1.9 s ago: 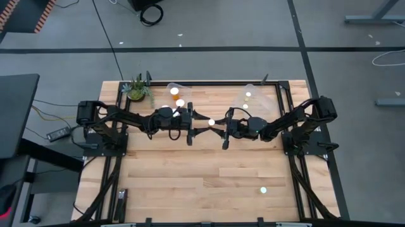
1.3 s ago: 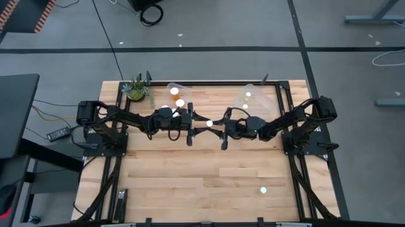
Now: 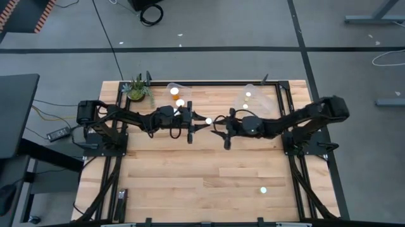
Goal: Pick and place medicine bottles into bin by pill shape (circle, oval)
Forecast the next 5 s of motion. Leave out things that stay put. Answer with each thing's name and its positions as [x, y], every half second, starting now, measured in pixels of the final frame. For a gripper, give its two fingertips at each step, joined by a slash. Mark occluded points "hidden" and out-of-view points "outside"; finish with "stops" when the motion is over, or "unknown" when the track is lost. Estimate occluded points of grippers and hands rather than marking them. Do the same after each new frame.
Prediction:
small orange medicine bottle with white cap: [209, 123] [207, 125] [206, 125] [206, 125] [207, 125] [207, 125] [207, 125] [211, 124] [220, 118] [238, 108] [252, 104]
robot's left gripper: [210, 119]/[210, 124] [207, 121]/[207, 125] [207, 123]/[207, 127] [207, 122]/[207, 126] [207, 122]/[207, 126] [207, 122]/[207, 126] [207, 122]/[207, 127] [206, 120]/[207, 129] [205, 121]/[205, 130] stops
robot's right gripper: [211, 131]/[212, 123] [214, 128]/[216, 120] [206, 129]/[208, 119] [202, 130]/[204, 119] [203, 127]/[204, 120] [203, 127]/[204, 121] [203, 127]/[204, 121] [204, 127]/[205, 121] [215, 120]/[217, 115] [234, 104]/[238, 100] [247, 100]/[251, 97]

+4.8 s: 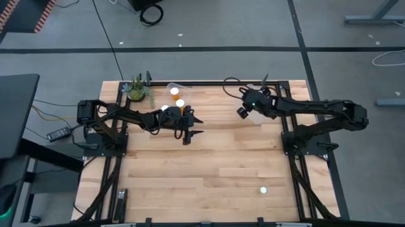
small orange medicine bottle with white cap: [249, 103] [256, 104] [260, 105] [261, 105] [261, 105] hidden hidden hidden [261, 105] stops
robot's left gripper: [204, 122]/[204, 131] [203, 122]/[204, 129] [203, 122]/[204, 129] [203, 122]/[204, 129] [203, 122]/[203, 128] [203, 122]/[203, 128] [203, 122]/[203, 128] [204, 121]/[204, 127] [205, 119]/[205, 125] stops
robot's right gripper: [243, 100]/[247, 96] [254, 101]/[258, 99] [257, 103]/[262, 101] [257, 104]/[263, 101] [256, 103]/[262, 101] [251, 101]/[257, 97] [233, 126]/[234, 121] [235, 155]/[235, 149] [240, 169]/[242, 163] [246, 183]/[250, 176] [252, 191]/[259, 182]

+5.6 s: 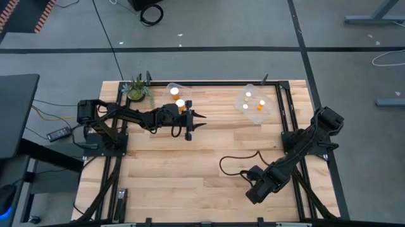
robot's left gripper: [206, 117]/[207, 123] [206, 117]/[206, 122] [206, 117]/[206, 122] [206, 117]/[206, 122] [207, 117]/[207, 122] [203, 122]/[203, 126] [200, 125]/[201, 129] stops
robot's right gripper: [258, 195]/[267, 188] [262, 198]/[269, 191] [262, 196]/[268, 190] [262, 194]/[266, 190] [264, 190]/[267, 186] [261, 159]/[264, 155] [256, 132]/[258, 128] [252, 114]/[254, 110] [255, 109]/[257, 105] [252, 112]/[254, 108] [255, 116]/[257, 113]

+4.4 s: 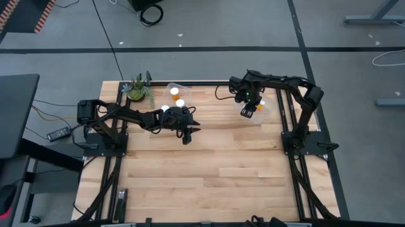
robot's left gripper: [200, 124]/[201, 129] [200, 124]/[201, 129] [200, 125]/[201, 129] [200, 124]/[201, 129] [200, 124]/[201, 129] [201, 123]/[202, 128] [190, 114]/[192, 119] [170, 109]/[171, 114] [159, 112]/[160, 116] [156, 113]/[157, 117] [155, 113]/[157, 118]
robot's right gripper: [253, 112]/[255, 108] [254, 115]/[256, 111] [253, 117]/[256, 113] [253, 117]/[257, 111] [250, 107]/[255, 101] [246, 109]/[250, 102] [244, 112]/[247, 104] [249, 115]/[250, 106] [252, 121]/[252, 113] [250, 125]/[251, 118] [250, 128]/[250, 121]

